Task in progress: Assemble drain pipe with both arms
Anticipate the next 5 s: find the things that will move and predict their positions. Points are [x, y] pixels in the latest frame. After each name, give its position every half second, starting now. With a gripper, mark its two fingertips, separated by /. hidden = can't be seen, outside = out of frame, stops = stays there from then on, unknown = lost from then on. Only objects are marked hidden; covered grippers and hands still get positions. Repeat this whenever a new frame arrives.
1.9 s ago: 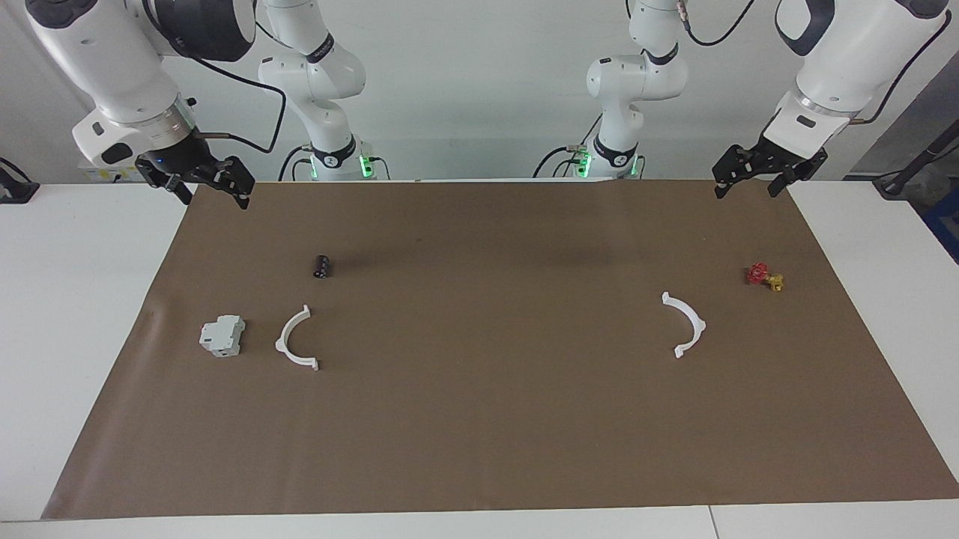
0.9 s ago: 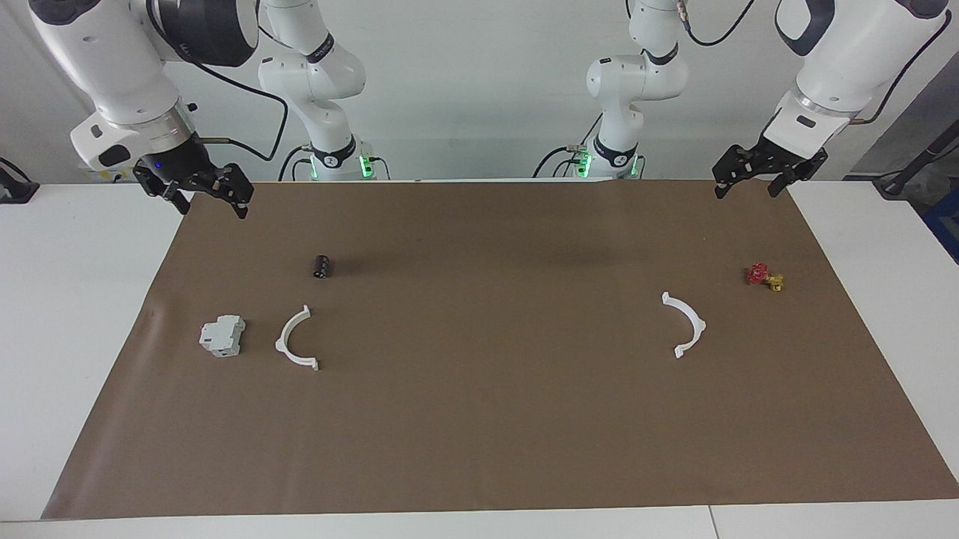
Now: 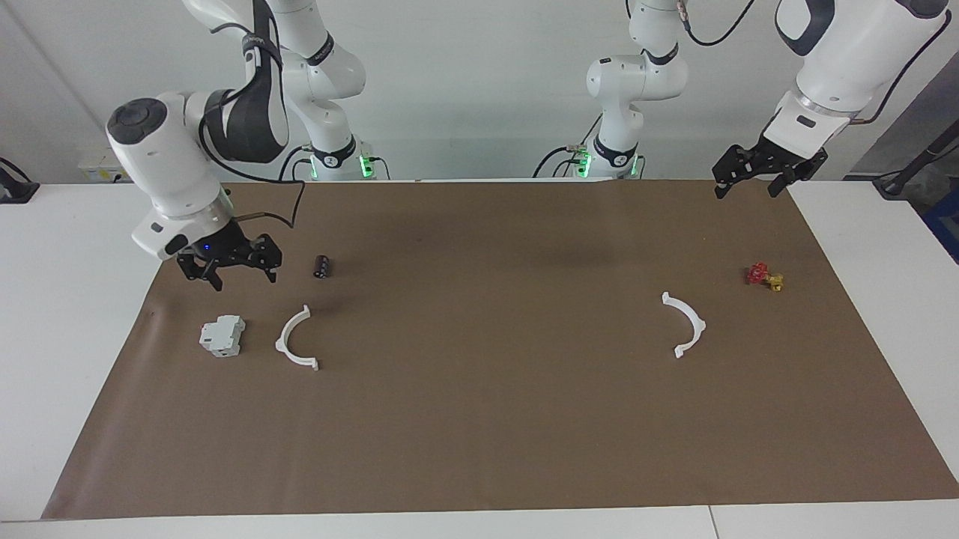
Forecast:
white half-ring pipe clamp: [295, 338] [295, 338] [295, 338] [298, 335] [338, 328] [448, 316] [481, 316] stops
robot's right gripper: [220, 287]/[270, 280] [250, 346]/[294, 331] [270, 357]/[301, 345] [281, 348]/[290, 344] [336, 336]/[346, 333] [433, 327]/[442, 325] [464, 326]/[473, 323] [465, 326]/[473, 323] [443, 325]/[480, 317] [336, 306]/[384, 304] [234, 270]/[284, 272]

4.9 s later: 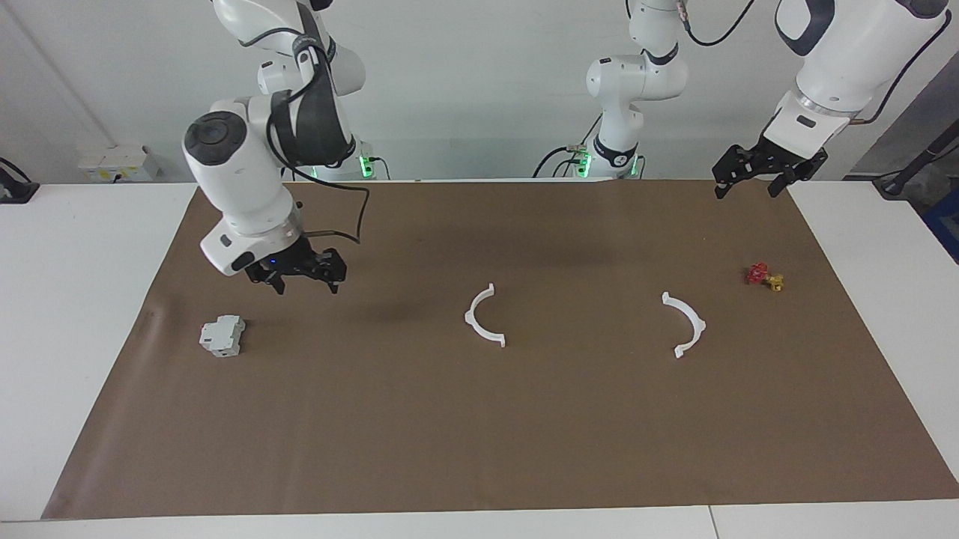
white half-ring pipe clamp: [686, 323] [686, 323] [686, 323] [686, 323] [686, 323] [686, 323] [686, 323] [686, 324] [684, 325] [668, 324] [597, 320]
robot's left gripper: [725, 193]/[774, 190] [736, 213]/[785, 209] [704, 269]/[747, 264] [689, 300]/[724, 290] [683, 321]/[717, 311] [681, 322]/[717, 314] [679, 321]/[716, 314] [680, 322]/[713, 315] [692, 322]/[697, 321] [686, 322]/[689, 322] [595, 312]/[598, 310]
robot's right gripper: [252, 278]/[302, 279] [187, 249]/[236, 253] [155, 200]/[211, 203] [167, 189]/[222, 190] [171, 190]/[225, 191] stops

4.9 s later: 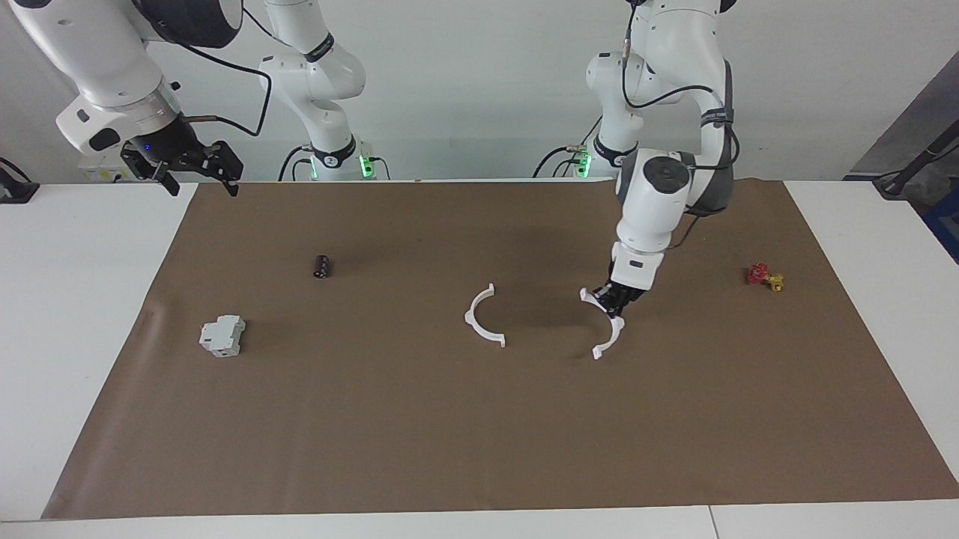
white half-ring pipe clamp: [605, 322] [567, 315] [529, 308] [520, 306] [515, 305] [518, 308] [516, 309] stops
robot's left gripper: [615, 317]/[618, 316] [549, 296]/[552, 295] [529, 301]/[532, 299] [524, 300]/[527, 298] [519, 300]/[522, 298] [524, 302]/[526, 300] [522, 302]/[525, 301] stops

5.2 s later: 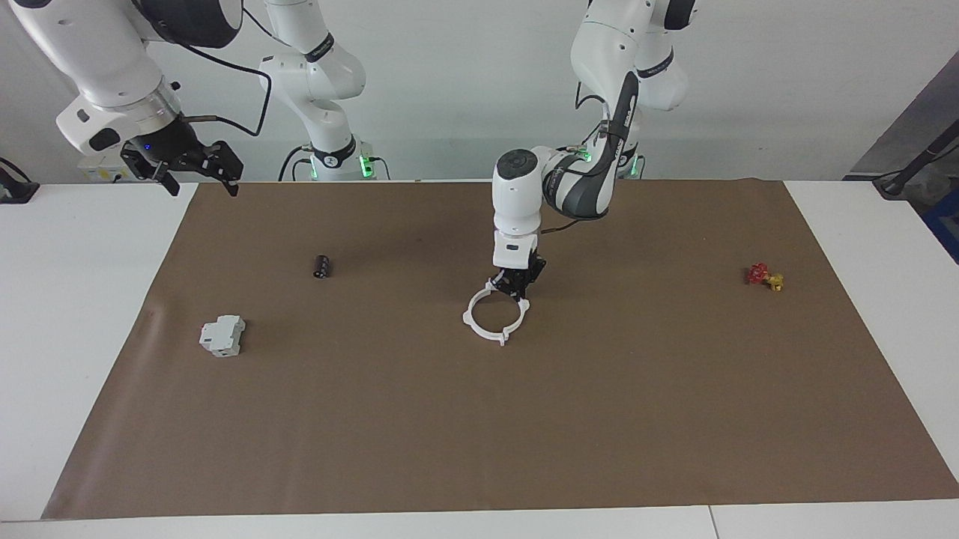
robot's left gripper: [518, 301]/[520, 299] [518, 301]/[520, 300] [519, 304]/[521, 302] [519, 305]/[521, 303] [512, 311]/[531, 300] [505, 312]/[537, 294] [522, 314]/[554, 294] [598, 276]/[638, 261] [741, 225]/[786, 220] [753, 213]/[802, 209] [729, 182]/[784, 181]

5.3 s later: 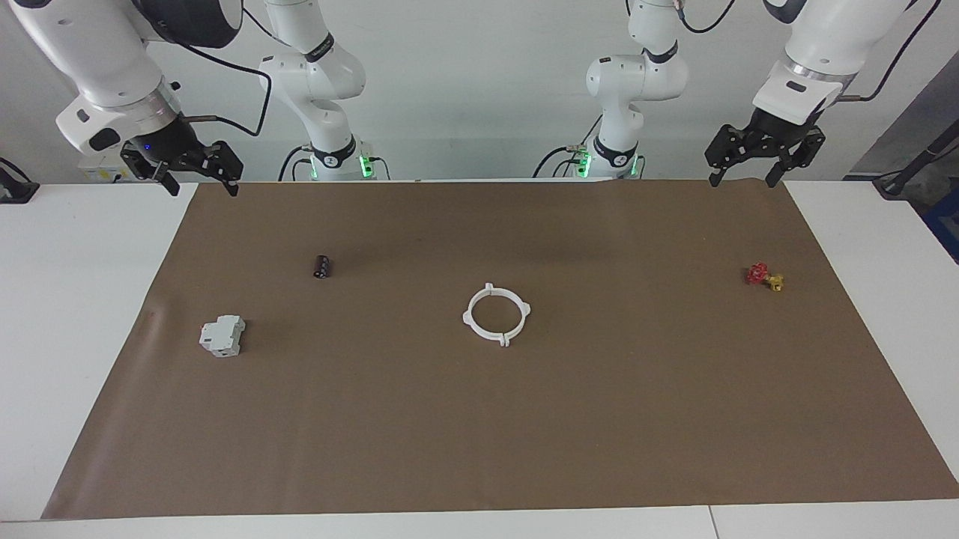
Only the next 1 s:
robot's left gripper: [719, 181]/[772, 180] [722, 172]/[775, 171] [706, 168]/[757, 165]

